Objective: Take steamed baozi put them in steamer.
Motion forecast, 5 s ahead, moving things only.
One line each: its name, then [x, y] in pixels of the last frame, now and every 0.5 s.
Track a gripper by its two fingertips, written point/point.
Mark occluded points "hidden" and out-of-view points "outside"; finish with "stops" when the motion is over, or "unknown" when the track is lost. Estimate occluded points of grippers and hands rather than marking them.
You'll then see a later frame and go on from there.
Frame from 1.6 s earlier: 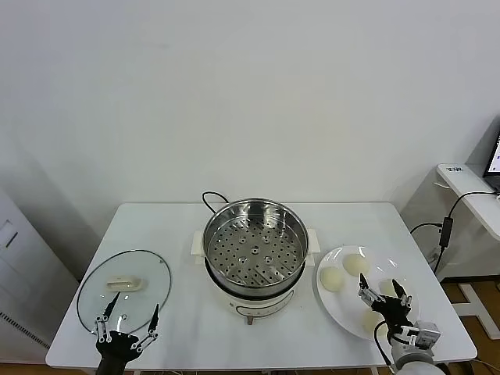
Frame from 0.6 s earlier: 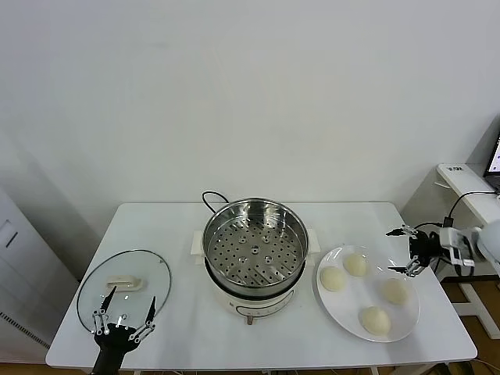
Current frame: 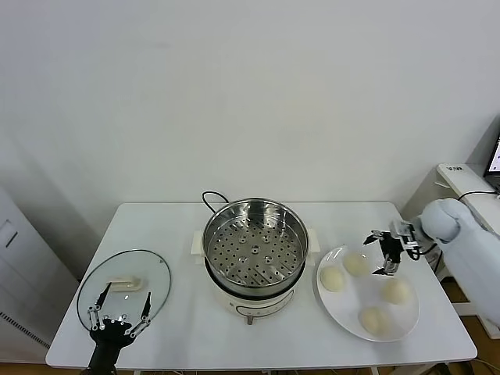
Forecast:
white baozi: [356, 264] [352, 250] [347, 235] [325, 219] [272, 206] [258, 225] [254, 228] stops
robot's left gripper: [111, 283]/[149, 292] [109, 281]/[147, 289] [107, 282]/[145, 290] [103, 282]/[142, 289] [102, 283]/[141, 290] [102, 284]/[141, 291] [102, 284]/[141, 292] [98, 286]/[137, 293] [95, 287]/[135, 294] [91, 289]/[132, 297] [90, 293]/[130, 301]
robot's right gripper: [364, 247]/[370, 274] [358, 256]/[364, 279] [357, 247]/[359, 255] [308, 191]/[313, 199] [264, 209]/[271, 213] [253, 225]/[264, 228] [239, 222]/[266, 228] [263, 189]/[286, 211] [322, 202]/[334, 228] [333, 243]/[343, 270] [334, 262]/[343, 289]

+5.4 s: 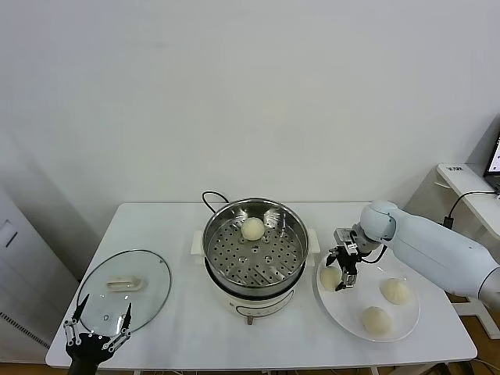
white baozi: [332, 278] [329, 262] [320, 221] [268, 234] [235, 246] [225, 251] stops
white baozi: [376, 320] [376, 320] [376, 320] [376, 320] [376, 320] [376, 320] [376, 320] [376, 320] [376, 320] [376, 320] [354, 279]
robot's left gripper: [89, 294]/[130, 302] [89, 293]/[129, 301] [92, 288]/[132, 296] [92, 286]/[133, 294] [91, 285]/[132, 292] [90, 285]/[131, 292] [90, 283]/[132, 290] [95, 283]/[137, 291] stops
robot's right gripper: [334, 270]/[340, 290] [343, 261]/[347, 272] [318, 211]/[321, 222] [263, 235]/[265, 248] [236, 244]/[237, 257] [237, 232]/[239, 259] [297, 203]/[304, 232] [359, 245]/[372, 275] [372, 292]/[389, 323] [375, 309]/[390, 336] [374, 302]/[382, 315]

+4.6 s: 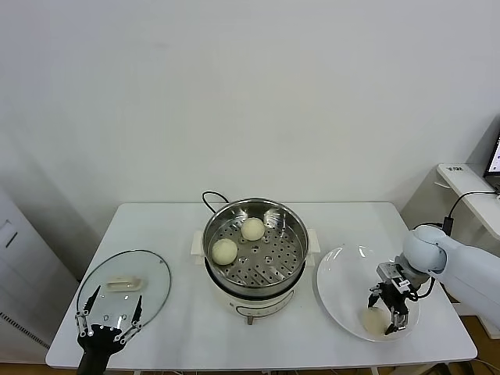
white baozi: [376, 320] [349, 268] [323, 217] [297, 230] [272, 260] [262, 271] stops
white baozi: [395, 291] [395, 291] [395, 291] [395, 291] [395, 291] [395, 291] [395, 291] [395, 291] [395, 291] [395, 291] [384, 271]
robot's left gripper: [100, 286]/[140, 295] [98, 285]/[138, 294] [96, 283]/[136, 292] [88, 286]/[130, 293] [89, 284]/[131, 292] [91, 285]/[133, 294] [89, 282]/[132, 291] [95, 281]/[136, 290] [101, 283]/[141, 293] stops
robot's right gripper: [376, 311]/[389, 335] [371, 291]/[378, 304] [324, 203]/[331, 215] [267, 231]/[280, 238] [256, 267]/[271, 269] [246, 259]/[277, 263] [288, 199]/[308, 224] [365, 228]/[378, 255] [393, 270]/[405, 299] [397, 282]/[406, 305] [391, 273]/[396, 286]

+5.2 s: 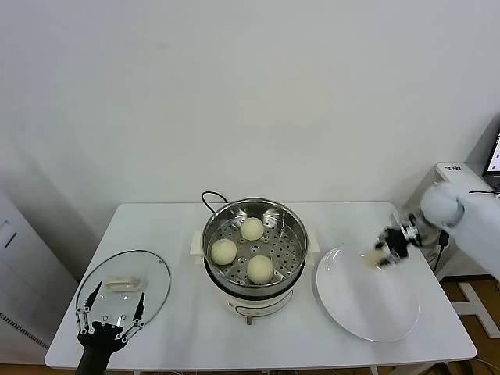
white baozi: [376, 258] [337, 247] [297, 236] [284, 235] [284, 240] stops
robot's left gripper: [102, 282]/[142, 292] [98, 279]/[139, 289] [98, 281]/[138, 290] [98, 281]/[138, 290] [96, 281]/[137, 290] [92, 275]/[134, 283] [93, 267]/[137, 274] [92, 267]/[134, 274] [93, 270]/[124, 286] [102, 273]/[117, 293] [110, 261]/[120, 281]
robot's right gripper: [373, 246]/[377, 259] [303, 206]/[306, 219] [290, 224]/[294, 238] [287, 228]/[294, 248] [284, 208]/[290, 235] [297, 148]/[283, 172] [355, 184]/[330, 191] [379, 252]/[352, 256] [395, 285]/[366, 288] [402, 298]/[371, 299] [409, 302]/[377, 302]

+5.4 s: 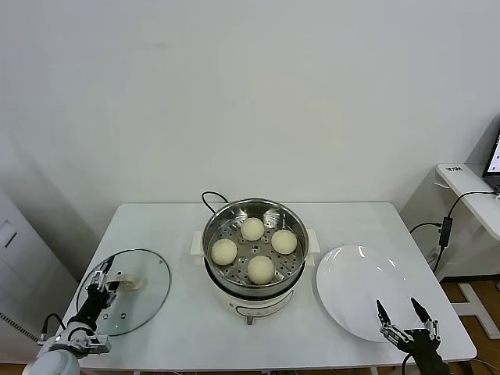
glass lid with white handle: [123, 291] [122, 288] [130, 266] [147, 247] [201, 243] [241, 241] [254, 242] stops
robot's left gripper: [113, 255]/[120, 272] [119, 260]/[122, 265] [112, 246]/[113, 248] [136, 216]/[137, 218] [195, 211]/[196, 213] [244, 212]/[244, 214] [254, 212]/[254, 213] [255, 212]/[256, 214] [251, 204]/[257, 220] [220, 204]/[239, 229] [160, 214]/[191, 231]
robot's right gripper: [409, 304]/[377, 304] [411, 306]/[378, 306] [411, 300]/[378, 302] [422, 306]/[389, 308] [436, 310]/[402, 310] [441, 315]/[406, 315] [438, 314]/[403, 314] [435, 310]/[400, 311] [427, 303]/[393, 305] [416, 293]/[384, 296] [410, 269]/[378, 270]

